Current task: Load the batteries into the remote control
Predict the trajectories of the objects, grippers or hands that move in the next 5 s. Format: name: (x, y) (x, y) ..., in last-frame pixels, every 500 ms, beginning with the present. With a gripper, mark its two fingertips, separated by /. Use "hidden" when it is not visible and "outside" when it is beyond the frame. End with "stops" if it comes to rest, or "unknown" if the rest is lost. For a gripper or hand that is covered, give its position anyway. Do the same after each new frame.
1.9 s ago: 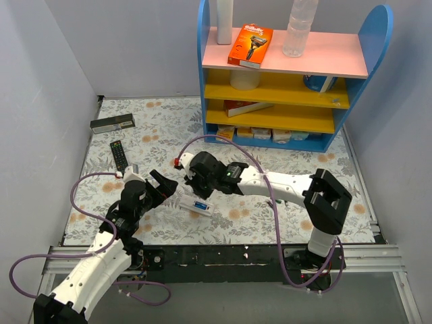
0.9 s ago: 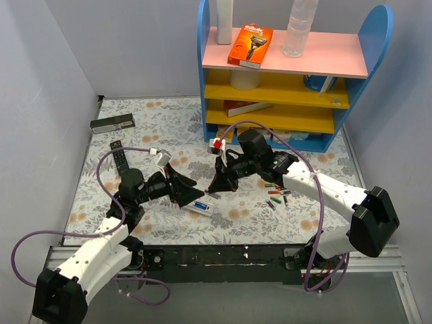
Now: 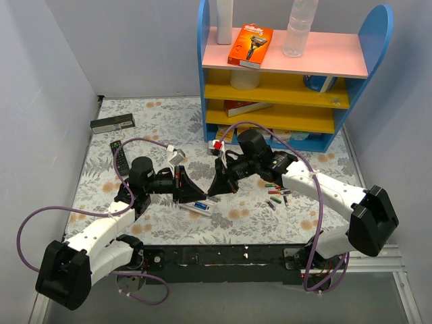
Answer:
white remote control: (196, 205) (196, 205) (196, 205) (196, 205) (196, 205) (196, 205) (196, 205) (197, 205) (203, 208) (210, 210) (213, 211)
white battery cover: (213, 196) (213, 196) (207, 185) (203, 177) (202, 177) (204, 181) (208, 191) (210, 199) (223, 199) (220, 203) (218, 205)
robot's left gripper: (206, 196)/(207, 197) (207, 194)/(207, 195) (199, 184)/(200, 184) (198, 179)/(198, 179) (198, 179)/(198, 180) (193, 178)/(199, 179) (169, 189)/(184, 180) (175, 202)/(190, 193) (183, 202)/(197, 192) (194, 212)/(208, 202) (183, 213)/(198, 201)
robot's right gripper: (208, 193)/(208, 193) (208, 190)/(210, 182) (216, 181)/(221, 175) (211, 177)/(214, 173) (210, 174)/(210, 173) (210, 176)/(210, 176) (211, 191)/(211, 191) (213, 198)/(213, 198) (227, 196)/(227, 196) (230, 203)/(230, 203) (222, 203)/(222, 203)

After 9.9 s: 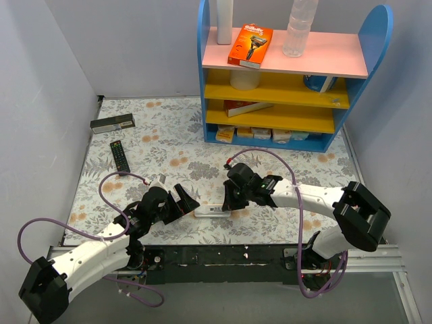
robot's left gripper: (181, 213)/(198, 203) (181, 213)/(198, 204) (181, 214)/(198, 205) (183, 215)/(201, 207) (184, 215)/(202, 207) (185, 215)/(203, 207) (187, 216)/(205, 209) stops

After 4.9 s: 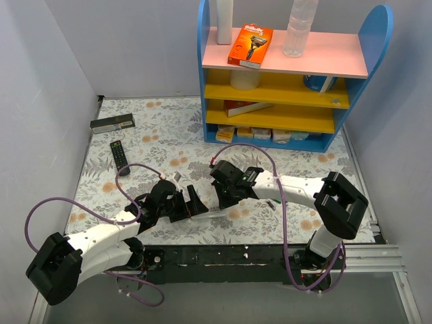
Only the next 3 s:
robot's left gripper: (190, 215)/(208, 209) (188, 215)/(206, 209) (187, 214)/(205, 207) (175, 199)/(193, 191) (114, 166)/(132, 153) (77, 169)/(96, 153) (75, 175)/(93, 157)
robot's right gripper: (221, 207)/(221, 207) (221, 208)/(222, 208) (221, 208)/(222, 207) (214, 197)/(223, 193) (274, 156)/(297, 159) (307, 155)/(332, 162) (311, 158)/(337, 164)

